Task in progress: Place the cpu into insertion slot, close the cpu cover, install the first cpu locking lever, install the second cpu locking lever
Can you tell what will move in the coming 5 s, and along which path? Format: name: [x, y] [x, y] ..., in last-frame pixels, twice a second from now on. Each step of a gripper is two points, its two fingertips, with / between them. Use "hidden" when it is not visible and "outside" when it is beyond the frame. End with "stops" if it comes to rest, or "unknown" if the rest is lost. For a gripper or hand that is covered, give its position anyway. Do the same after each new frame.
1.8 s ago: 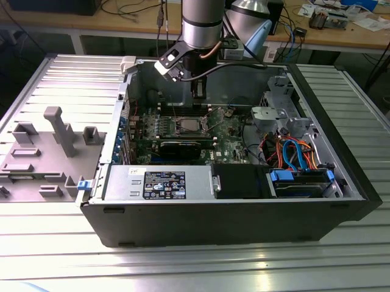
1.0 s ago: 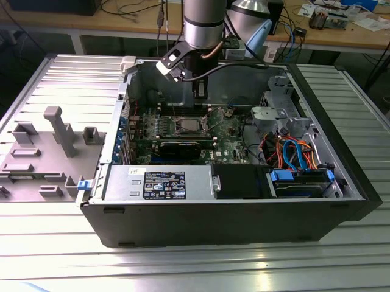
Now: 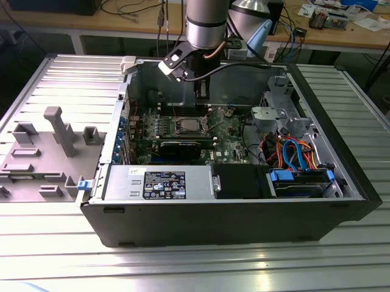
gripper: [199, 109]/[199, 109] [200, 109]/[200, 109] [201, 109]/[201, 109] [202, 109]/[202, 109] [202, 109]/[202, 109] [203, 109]/[203, 109] [204, 109]/[204, 109] [206, 109]/[206, 109] [208, 109]/[208, 109] [211, 109]/[211, 109] [212, 109]/[212, 109]

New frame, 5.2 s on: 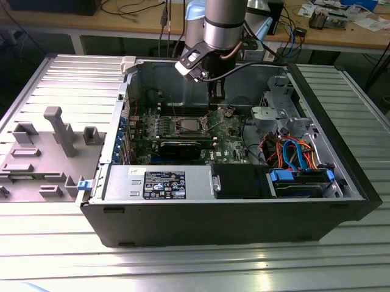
gripper: [212, 109]/[212, 109] [212, 109]/[212, 109] [214, 109]/[214, 109] [215, 109]/[214, 109] [216, 109]/[216, 109] [217, 109]/[217, 109] [218, 109]/[218, 109] stops

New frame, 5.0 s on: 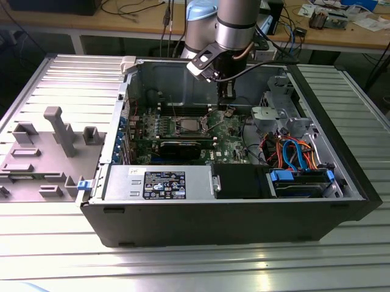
gripper: [221, 109]/[221, 109] [224, 109]/[224, 109] [227, 109]/[227, 109] [229, 110]/[229, 110] [229, 110]/[229, 110] [229, 110]/[229, 110] [229, 110]/[229, 110] [229, 111]/[229, 111] [229, 112]/[229, 112] stops

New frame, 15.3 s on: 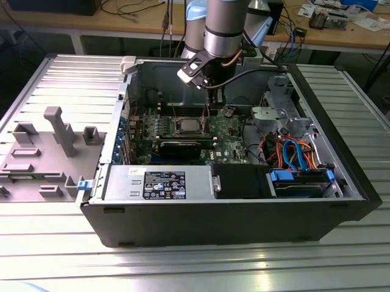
metal CPU socket cover: [205, 115] [205, 115] [205, 115] [204, 115] [200, 118] [196, 120] [192, 123] stops
gripper: [212, 114]/[212, 114] [212, 114]/[212, 114] [211, 114]/[211, 114] [210, 114]/[210, 114] [209, 114]/[209, 114] [209, 114]/[209, 114] [205, 115]/[204, 115] [199, 116]/[199, 116] [191, 118]/[191, 118] [185, 121]/[185, 121] [183, 122]/[183, 122]

